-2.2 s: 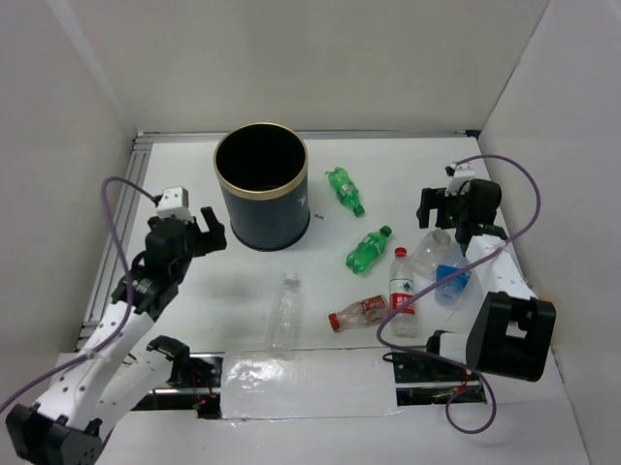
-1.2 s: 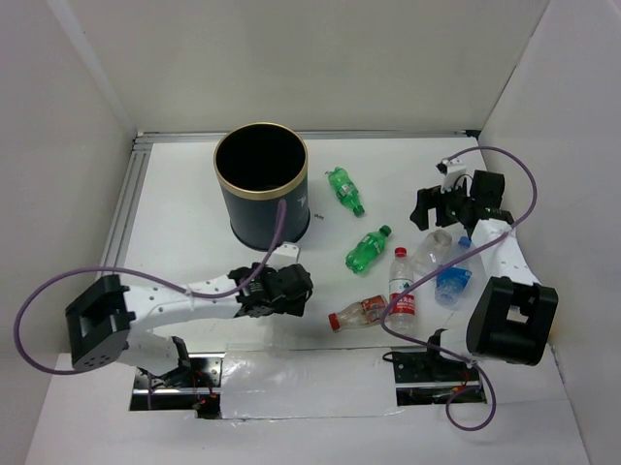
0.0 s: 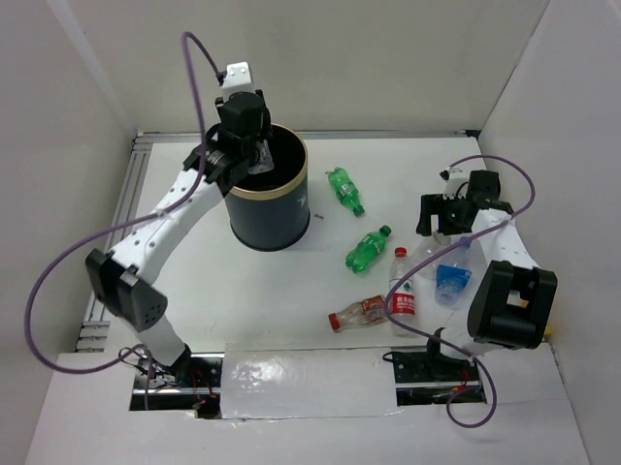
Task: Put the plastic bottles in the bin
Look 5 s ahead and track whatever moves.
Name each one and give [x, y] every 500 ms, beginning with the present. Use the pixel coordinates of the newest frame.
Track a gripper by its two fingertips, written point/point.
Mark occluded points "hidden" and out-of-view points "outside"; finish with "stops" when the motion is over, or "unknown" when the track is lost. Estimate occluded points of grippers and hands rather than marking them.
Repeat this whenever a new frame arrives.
clear bottle with white cap: [259, 147] [266, 167] hidden hidden hidden hidden hidden hidden hidden [251, 188] [251, 188]
wide clear plastic jar: [430, 253] [430, 253] [415, 215] [361, 125] [264, 154] [263, 175] [263, 175] [263, 175] hidden hidden hidden
small red-capped bottle: [360, 313] [360, 313] [361, 313] [362, 313] [363, 311] [365, 306] [318, 213] [269, 117] hidden hidden hidden
tall bottle with red and white label: [402, 293] [402, 293] [402, 293] [402, 293] [402, 293] [406, 292] [410, 292] [410, 292] [412, 292] [408, 237] [343, 138]
robot's left gripper: [242, 120]/[261, 116] [237, 133]/[272, 130] [309, 240]/[335, 265] [319, 288]/[337, 317] [338, 293]/[354, 323] [369, 309]/[370, 311] [345, 213]/[346, 214] [244, 143]/[264, 145] [271, 149]/[308, 161] [296, 251]/[325, 270] [292, 284]/[319, 302]
robot's right gripper: [418, 231]/[445, 229] [421, 243]/[448, 245] [420, 238]/[442, 240] [344, 116]/[356, 92] [254, 146]/[262, 120] [386, 153]/[407, 142] [408, 220]/[428, 213] [395, 253]/[414, 240] [391, 276]/[409, 263] [406, 257]/[412, 252] [326, 105]/[332, 92]

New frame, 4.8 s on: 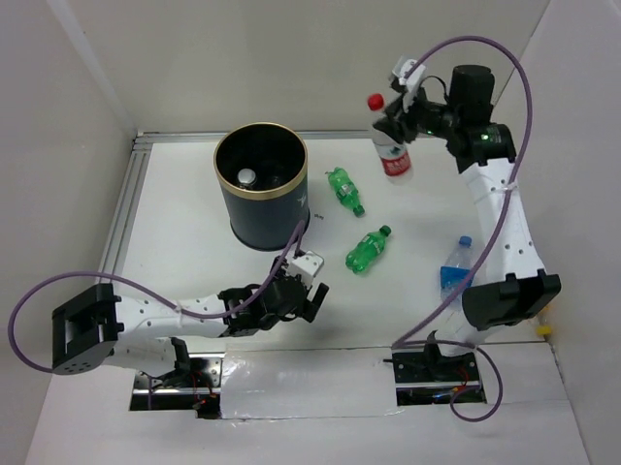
tall bottle with red and white label: [388, 137] [259, 140] [261, 155] [264, 164] [264, 164] [267, 163] [274, 163] [273, 164] [267, 166] stops
green bottle: [368, 250] [368, 250] hidden hidden [327, 166] [264, 151] hidden [287, 177] stops
green bottle: [345, 191] [345, 191] [345, 191] [345, 191] hidden [346, 190] [349, 158] [322, 118] [258, 163] [253, 181] [253, 181]
robot's left gripper: [292, 278]/[320, 297] [298, 286]/[325, 305] [348, 248]/[372, 269] [347, 243]/[364, 258] [265, 121]/[294, 124] [228, 153]/[263, 156] [262, 185]/[296, 199] [278, 274]/[303, 291] [299, 276]/[324, 296] [383, 260]/[397, 269] [418, 263]/[439, 271]
robot's right gripper: [373, 124]/[379, 113] [240, 128]/[246, 107] [379, 112]/[391, 106] [421, 201]/[447, 198] [373, 192]/[391, 186] [331, 190]/[351, 179] [338, 183]/[350, 176] [293, 98]/[304, 78] [244, 147]/[259, 124] [435, 153]/[451, 149] [487, 266]/[523, 267]

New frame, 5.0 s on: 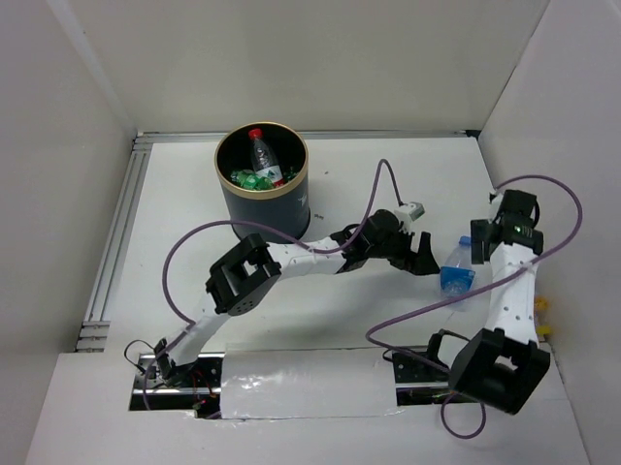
bottle with blue label: [457, 273] [457, 273] [459, 273] [470, 284] [474, 287] [470, 287] [464, 289] [447, 285] [375, 222] [302, 159] [262, 136]
robot's left gripper: [417, 260]/[438, 269] [429, 265]/[451, 272] [432, 270]/[453, 278] [446, 287]/[462, 293] [446, 289]/[465, 297] [446, 287]/[464, 294] [445, 288]/[457, 292] [421, 287]/[433, 290] [384, 236]/[397, 243] [299, 148]/[319, 152] [234, 159]/[263, 159]
robot's right gripper: [484, 260]/[518, 260] [488, 302]/[524, 303] [506, 260]/[544, 266] [499, 259]/[536, 265] [485, 284]/[516, 286] [470, 290]/[498, 288] [458, 273]/[487, 269] [505, 264]/[543, 268] [499, 286]/[537, 288] [512, 286]/[551, 290] [513, 296]/[551, 299]

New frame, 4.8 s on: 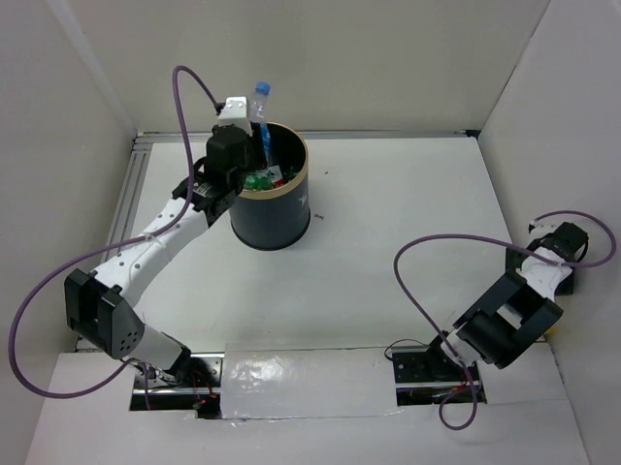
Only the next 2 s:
bottle with blue label: [262, 128] [261, 147] [260, 155] stops
small bottle with orange label: [534, 306] [532, 305] [468, 205] [353, 160] [275, 163]
robot's left gripper: [242, 146]/[262, 145] [232, 163]/[269, 165] [226, 193]/[261, 201] [224, 253]/[254, 252] [223, 263]/[253, 261]
robot's right gripper: [516, 290]/[555, 294] [509, 302]/[545, 304] [482, 235]/[499, 227] [306, 120]/[312, 98] [267, 173]/[273, 148]

